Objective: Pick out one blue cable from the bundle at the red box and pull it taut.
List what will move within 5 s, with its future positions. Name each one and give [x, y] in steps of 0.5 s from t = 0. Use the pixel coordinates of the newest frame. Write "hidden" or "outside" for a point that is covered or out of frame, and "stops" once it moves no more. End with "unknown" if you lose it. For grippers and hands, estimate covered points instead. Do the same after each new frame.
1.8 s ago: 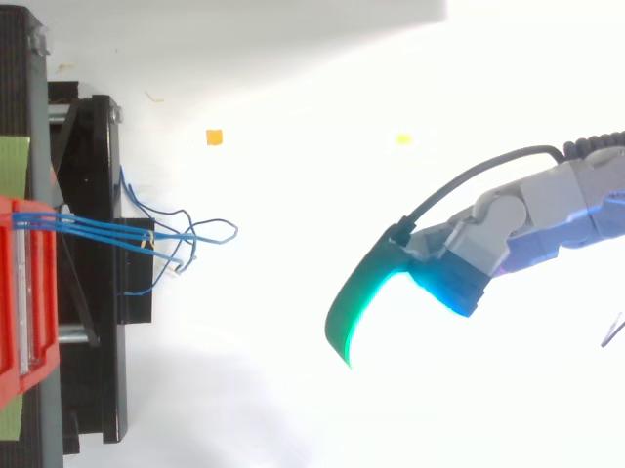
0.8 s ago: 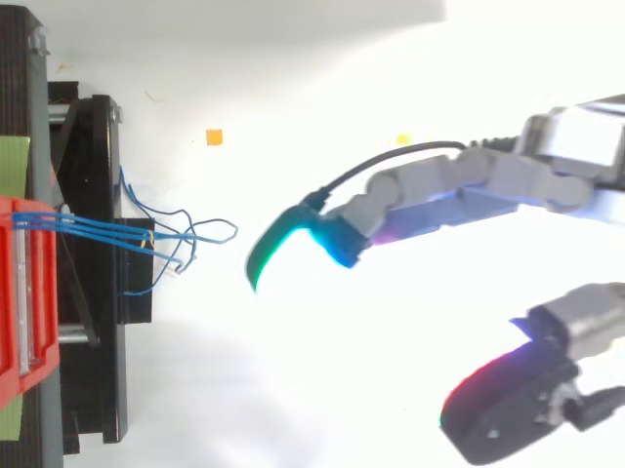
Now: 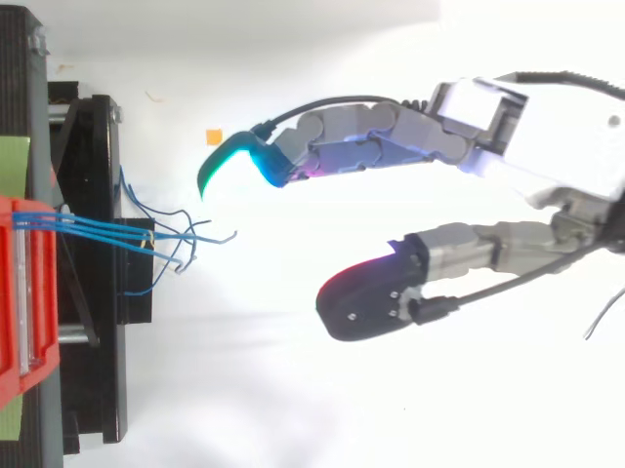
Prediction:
blue cable: [161, 234] [161, 234] [161, 234] [161, 235] [163, 238] [164, 241] [164, 247] [164, 253] [165, 256] [167, 261] [170, 272]
blue cable: [139, 237] [139, 237] [139, 237] [139, 237] [140, 240] [141, 242] [141, 249] [142, 255] [143, 259] [144, 263] [147, 274]
blue cable: [127, 247] [127, 247] [127, 247] [127, 247] [128, 248] [129, 250] [130, 255] [130, 260] [131, 264] [132, 271] [135, 287]
robot's hand: [313, 242] [282, 225] [243, 207] [195, 235] [180, 257] [179, 278] [181, 280] [186, 287] [188, 288] [191, 287] [198, 306]

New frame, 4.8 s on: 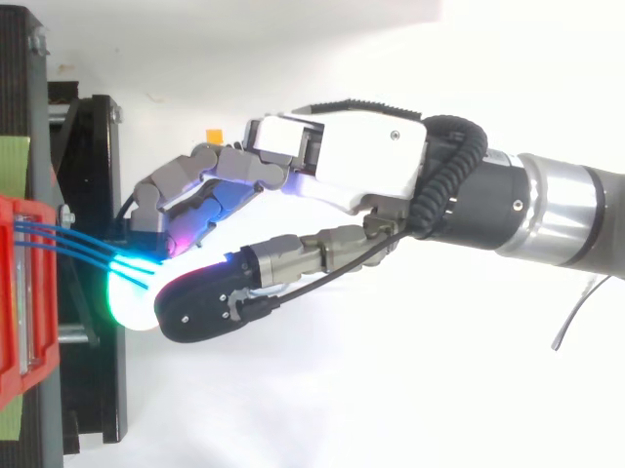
blue cable: [168, 268] [172, 277] [174, 275] [176, 266] [176, 263] [176, 265] [176, 260] [176, 253] [176, 233] [176, 200] [178, 191]
blue cable: [145, 270] [151, 281] [154, 279] [154, 271] [154, 269] [154, 271] [154, 267] [154, 261] [154, 245] [154, 221] [154, 224]
blue cable: [132, 279] [139, 298] [140, 308] [140, 300] [139, 299] [135, 314] [132, 315] [132, 310] [131, 303] stops
robot's hand: [187, 299] [204, 312] [212, 313] [214, 304] [213, 305] [218, 307] [221, 303] [222, 298] [222, 280] [222, 243] [227, 235]

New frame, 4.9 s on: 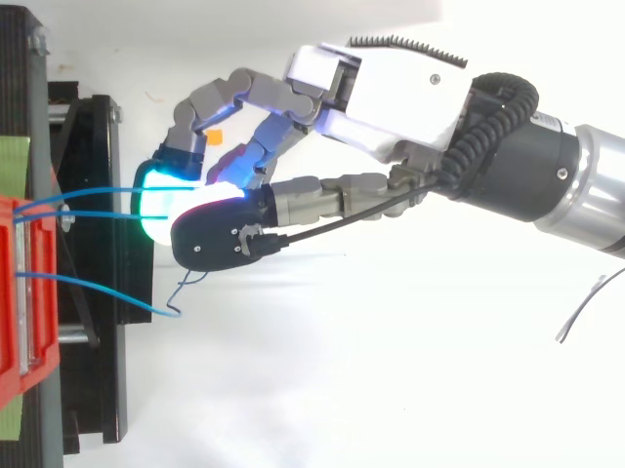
blue cable: [178, 189] [178, 196] [178, 199] [178, 202] [178, 203] [179, 210] [181, 215] [183, 215] [185, 219] [188, 225] [193, 228]
blue cable: [154, 217] [151, 249] [147, 274] [145, 284] stops
robot's hand: [227, 235] [228, 245] [238, 254] [235, 245] [235, 247] [234, 250] [234, 247] [234, 243] [234, 241] [238, 249] [247, 256]

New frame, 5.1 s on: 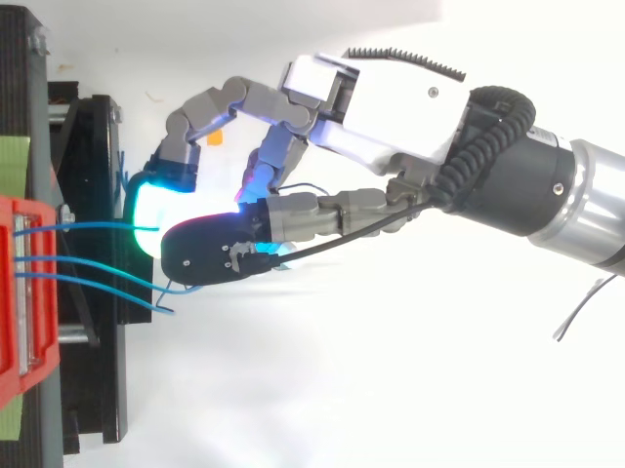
blue cable: [193, 229] [199, 241] [200, 286] [202, 291] [207, 307] [244, 302] [247, 300] stops
blue cable: [145, 282] [145, 283] [137, 308] [138, 312] [140, 325] [151, 318] [152, 312] stops
blue cable: [127, 296] [127, 296] [124, 311] [123, 316] [121, 330] [109, 346] [113, 340] [116, 334] stops
robot's hand: [249, 256] [254, 267] [267, 310] [279, 311] [287, 324] [369, 318] [388, 323] stops

